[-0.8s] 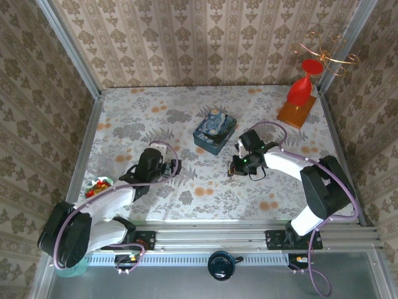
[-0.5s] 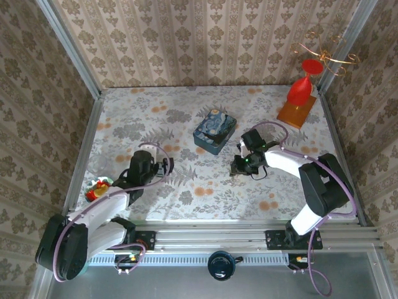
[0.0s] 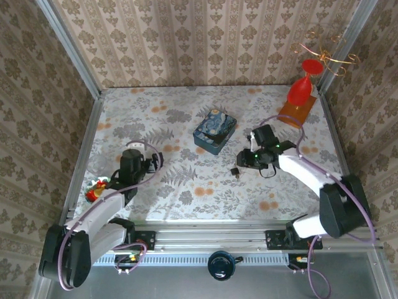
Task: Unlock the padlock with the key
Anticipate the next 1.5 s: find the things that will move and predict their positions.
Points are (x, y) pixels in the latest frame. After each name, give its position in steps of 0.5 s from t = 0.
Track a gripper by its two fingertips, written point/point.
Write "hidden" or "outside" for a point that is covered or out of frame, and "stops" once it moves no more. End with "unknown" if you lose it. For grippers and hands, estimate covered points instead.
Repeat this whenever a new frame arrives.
robot's left gripper: (141, 154)/(158, 153) (124, 144)/(147, 142) (121, 143)/(143, 143) (119, 143)/(140, 142)
robot's right gripper: (239, 162)/(247, 163) (261, 144)/(276, 144) (268, 141)/(286, 140) (269, 143)/(286, 143)

